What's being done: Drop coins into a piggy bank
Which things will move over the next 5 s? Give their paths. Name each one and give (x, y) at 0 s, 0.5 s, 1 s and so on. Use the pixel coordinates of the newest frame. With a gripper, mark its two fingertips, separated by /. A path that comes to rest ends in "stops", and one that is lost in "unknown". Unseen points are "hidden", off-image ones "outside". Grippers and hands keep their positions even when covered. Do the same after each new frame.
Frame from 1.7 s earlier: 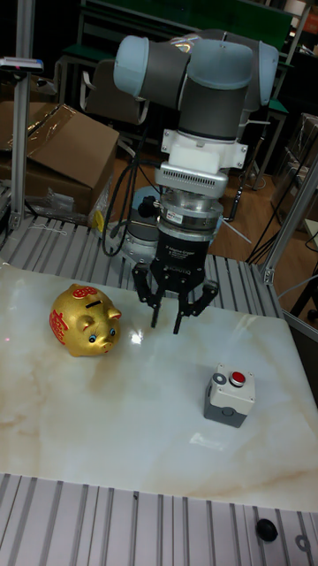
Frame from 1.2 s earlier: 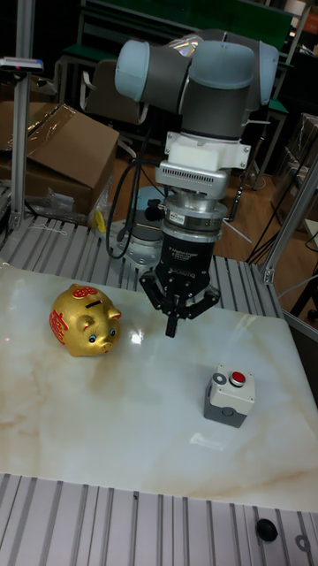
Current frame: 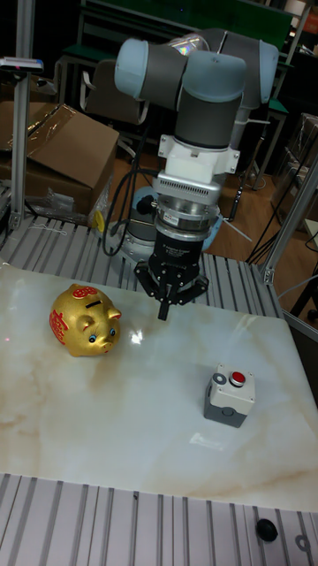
black two-finger gripper: (160, 318)/(164, 319) (171, 328)/(175, 329) (191, 341)/(195, 342) (197, 351)/(201, 352) (195, 353)/(199, 353) (194, 353)/(198, 354) (192, 353)/(196, 353) (190, 351)/(194, 352) (192, 350)/(196, 351) (204, 350)/(208, 350) (208, 353)/(212, 354)

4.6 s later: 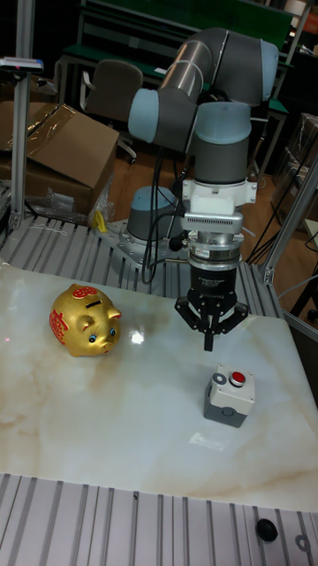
black two-finger gripper: (206, 350)/(210, 350) (207, 355)/(213, 355) (202, 362)/(215, 362) (195, 366)/(222, 366) (193, 366)/(224, 366) (193, 367)/(222, 367) (198, 368)/(220, 368) (204, 372)/(224, 371) (209, 376)/(226, 375) stops

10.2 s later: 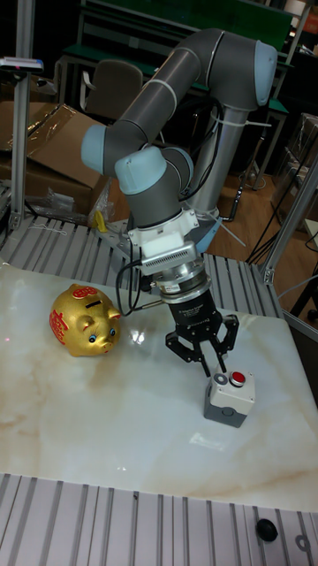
black two-finger gripper: (208, 375)/(225, 371) (206, 377)/(221, 374) (205, 376)/(220, 373) (202, 375)/(216, 372) (201, 374)/(215, 371) (203, 376)/(217, 372) (206, 380)/(220, 377) (208, 382)/(223, 379) (210, 383)/(224, 380) stops

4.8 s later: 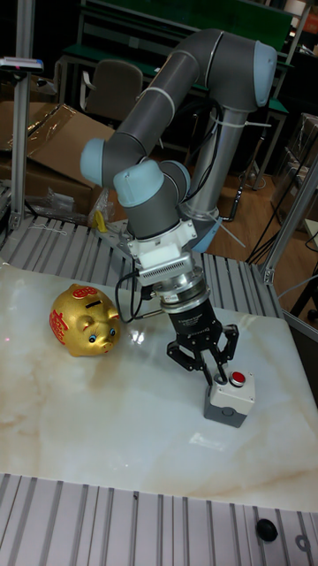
gray metal washer coin: (221, 379) (221, 379) (221, 379) (222, 380) (220, 380) (215, 378) (205, 362) (197, 349) (153, 323) (118, 304) (107, 301)
black two-finger gripper: (211, 384)/(225, 380) (212, 385)/(226, 381) (214, 385)/(226, 381) (219, 382)/(225, 380) (217, 380)/(222, 379) (212, 378)/(217, 378) (203, 362)/(207, 362) (195, 349)/(200, 349) (151, 323)/(156, 324) (115, 304)/(120, 305) (104, 300)/(109, 301)

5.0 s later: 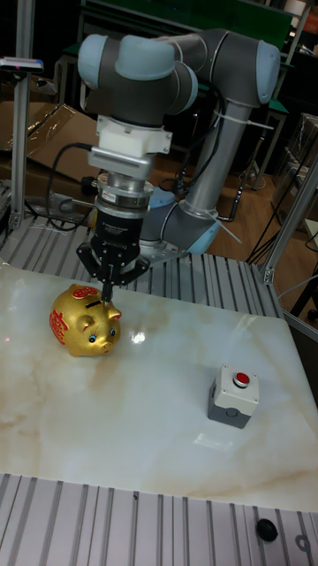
gray metal washer coin: (107, 301) (101, 299) (100, 297) (100, 295) (94, 296) (92, 296) (91, 294) (91, 295) (91, 297) (91, 298) (91, 300)
black two-finger gripper: (104, 300)/(109, 301) (98, 299)/(103, 300) (97, 297)/(102, 298) (96, 295)/(102, 295) (91, 296)/(96, 296) (88, 295)/(93, 296) (87, 294)/(92, 295) (87, 294)/(93, 295) (88, 297)/(93, 297) (87, 298)/(93, 298) (87, 299)/(93, 300)

